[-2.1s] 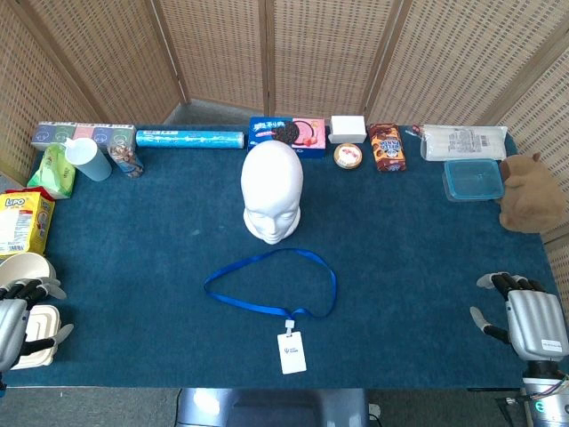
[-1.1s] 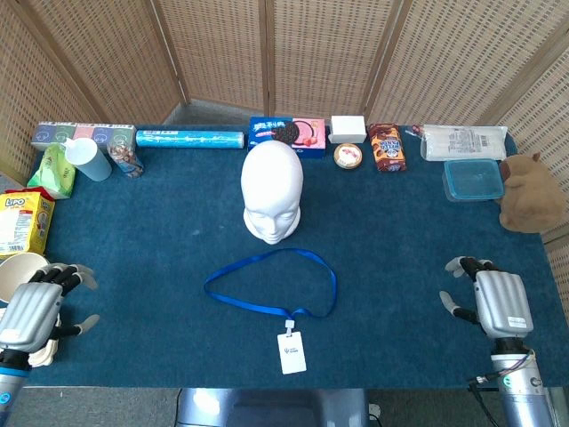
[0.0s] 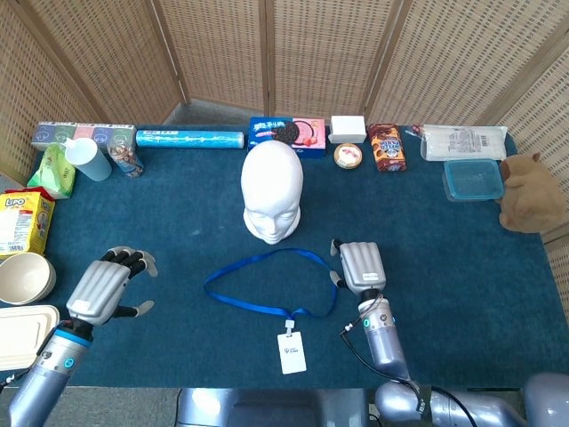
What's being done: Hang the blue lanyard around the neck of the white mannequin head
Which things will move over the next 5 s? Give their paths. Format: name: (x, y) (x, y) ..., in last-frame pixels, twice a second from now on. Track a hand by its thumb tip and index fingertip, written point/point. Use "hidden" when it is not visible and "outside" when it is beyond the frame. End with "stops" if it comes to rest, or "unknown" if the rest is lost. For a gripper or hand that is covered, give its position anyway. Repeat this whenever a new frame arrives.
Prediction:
left robot hand: (152, 302)/(156, 275) (152, 303)/(155, 277) (149, 305)/(152, 278) (147, 305)/(149, 278) (146, 305)/(148, 278) (147, 301)/(149, 275) (162, 291)/(163, 267) (203, 284)/(202, 267) (213, 279)/(210, 268) (216, 279)/(212, 268) (218, 280)/(215, 267)
right robot hand: (332, 272)/(333, 254) (324, 272)/(325, 255) (321, 271)/(324, 255) (324, 268)/(327, 256) (325, 266)/(328, 258) (325, 266)/(326, 260) (323, 268)/(324, 263) (321, 271)/(322, 266) (324, 272)/(325, 267) stops

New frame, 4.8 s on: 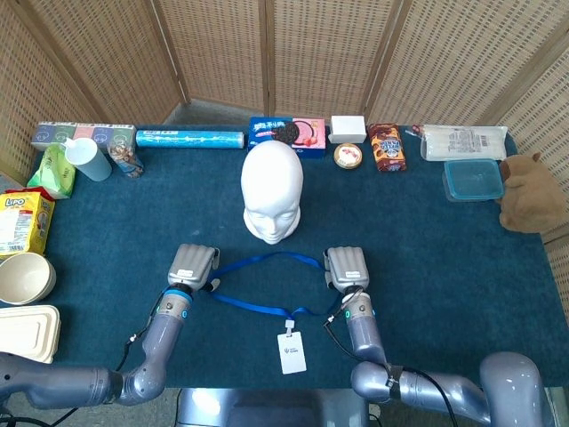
left robot hand: (219, 280)/(215, 268) (217, 279)/(215, 267) (216, 276)/(213, 268) (214, 274)/(210, 269) (213, 275)/(207, 267) (212, 276)/(207, 265) (210, 274)/(207, 264) (212, 270)/(210, 262) (214, 266)/(212, 261) (215, 263)/(213, 259) (211, 260)/(209, 257)

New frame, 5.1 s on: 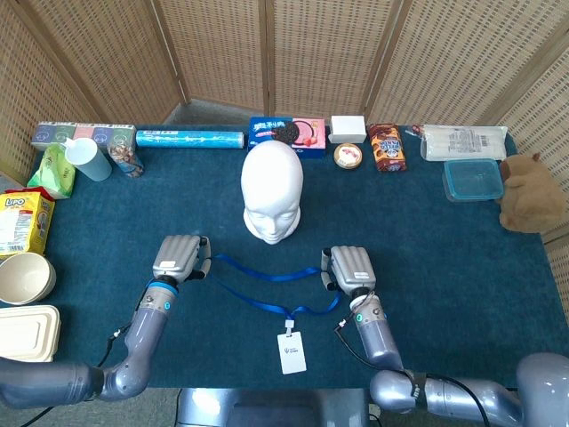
blue lanyard with white badge: (281, 310) (262, 292) (252, 250) (257, 225) (264, 202) (270, 187) (277, 179) (283, 184) (284, 190) (294, 200) (288, 219)
left robot hand: (210, 260)/(208, 256) (192, 237)/(192, 232) (182, 208)/(182, 203) (187, 184)/(188, 180) (194, 162)/(195, 157) (197, 152)/(197, 147) (198, 152)/(198, 147) (196, 159)/(196, 155) (200, 169)/(193, 156) (212, 190)/(189, 136) (207, 193)/(185, 137)
right robot hand: (323, 273)/(324, 269) (309, 268)/(309, 262) (313, 240)/(311, 234) (312, 201)/(311, 195) (313, 159)/(312, 153) (325, 134)/(325, 128) (345, 124)/(345, 118) (357, 127)/(357, 123) (354, 136)/(354, 126) (341, 153)/(342, 123) (333, 159)/(337, 123)

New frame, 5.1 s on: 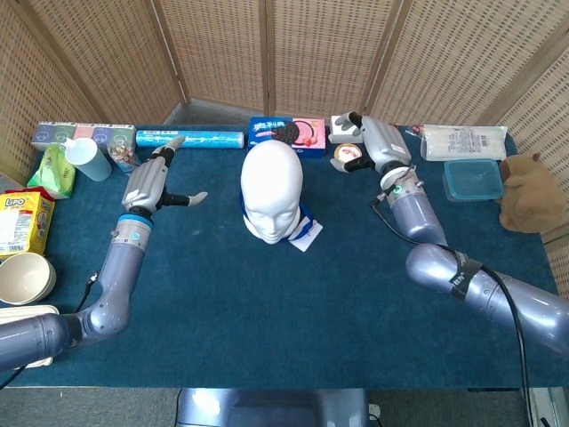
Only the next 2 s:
left robot hand: (206, 193)/(184, 137) (173, 212)/(152, 153) (121, 270)/(105, 209) (91, 315)/(74, 264) (86, 334)/(68, 286)
right robot hand: (332, 160)/(336, 123) (349, 166)/(355, 124) (400, 230)/(405, 191) (447, 284)/(453, 249) (469, 306)/(477, 272)

